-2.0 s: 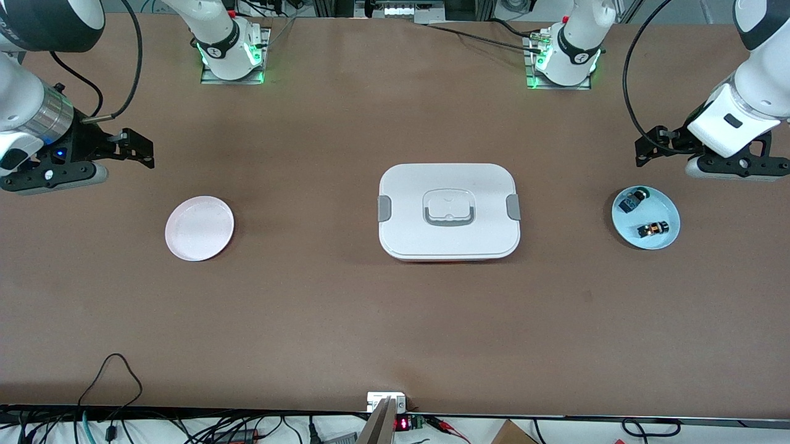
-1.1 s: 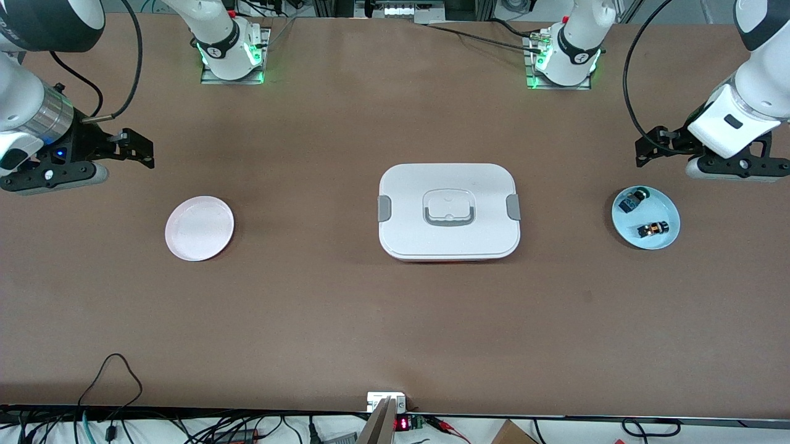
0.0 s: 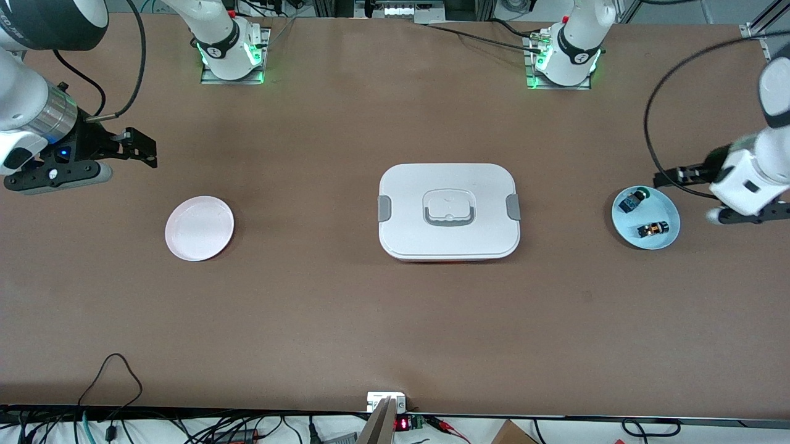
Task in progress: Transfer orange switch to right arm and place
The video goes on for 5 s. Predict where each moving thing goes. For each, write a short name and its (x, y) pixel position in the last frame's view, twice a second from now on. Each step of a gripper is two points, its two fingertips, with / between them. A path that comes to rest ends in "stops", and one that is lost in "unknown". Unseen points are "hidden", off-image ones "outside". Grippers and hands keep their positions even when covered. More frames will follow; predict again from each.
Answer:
orange and black switch: (653, 229) (653, 229) (653, 229) (653, 229) (651, 229) (650, 229) (654, 228) (651, 219) (622, 216) (580, 214) (526, 204)
robot's left gripper: (654, 183)/(697, 179) (674, 218)/(710, 213) (653, 224)/(685, 220) (643, 230)/(674, 227) (639, 231)/(670, 227) (637, 233)/(660, 230) (642, 235)/(666, 233) (650, 219)/(675, 219) (615, 213)/(632, 221) (571, 200)/(577, 221) (514, 188)/(510, 218)
robot's right gripper: (103, 170)/(151, 163) (103, 170)/(151, 163) (103, 170)/(151, 163) (103, 170)/(151, 163) (103, 170)/(151, 163) (103, 170)/(151, 163) (103, 170)/(151, 163) (108, 170)/(155, 162) (121, 175)/(168, 164) (132, 180)/(177, 165) (223, 173)/(251, 154)

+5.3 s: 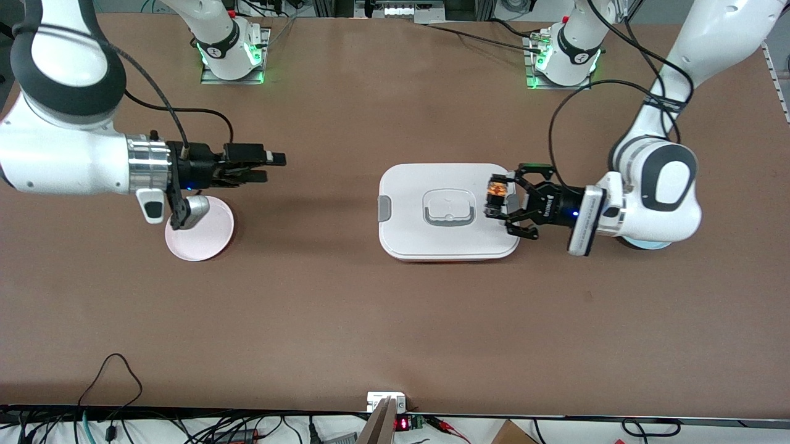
orange and black switch: (496, 197) (435, 191) (416, 187) (416, 187) (416, 187) (416, 187) (416, 187) (416, 187) (416, 187) (416, 187) (410, 190)
robot's left gripper: (490, 179)/(484, 212) (424, 173)/(419, 208) (410, 169)/(405, 204) (410, 169)/(405, 204) (410, 169)/(405, 204) (410, 169)/(405, 204) (410, 169)/(405, 204) (410, 169)/(405, 204) (410, 169)/(405, 204) (410, 169)/(405, 205) (412, 161)/(405, 207)
robot's right gripper: (264, 175)/(282, 159) (328, 184)/(338, 178) (371, 185)/(380, 186) (389, 182)/(398, 185) (400, 183)/(409, 188) (411, 185)/(422, 190) (417, 187)/(425, 192) (419, 187)/(426, 193) (423, 191)/(427, 194) stops

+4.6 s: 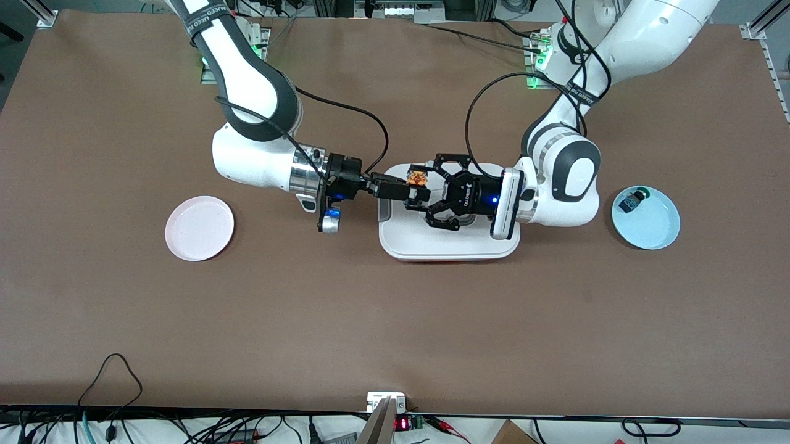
orange and black switch: (416, 187) (409, 190) (396, 193) (344, 194) (286, 191) (223, 179) (203, 181) (205, 197) (206, 211) stops
robot's left gripper: (410, 169)/(405, 205) (412, 161)/(405, 207) (423, 159)/(413, 205) (440, 142)/(434, 185) (462, 139)/(473, 176) (524, 153)/(554, 177) (597, 180)/(645, 189) (639, 182)/(690, 176) (636, 162)/(686, 161) stops
robot's right gripper: (424, 191)/(427, 194) (421, 194)/(424, 196) (410, 197)/(413, 199) (371, 201)/(375, 203) (292, 193)/(297, 195) (227, 181)/(238, 180) (193, 188)/(207, 186) (196, 206)/(209, 204) (199, 217)/(210, 215) (197, 221)/(214, 218) (165, 226)/(200, 221)

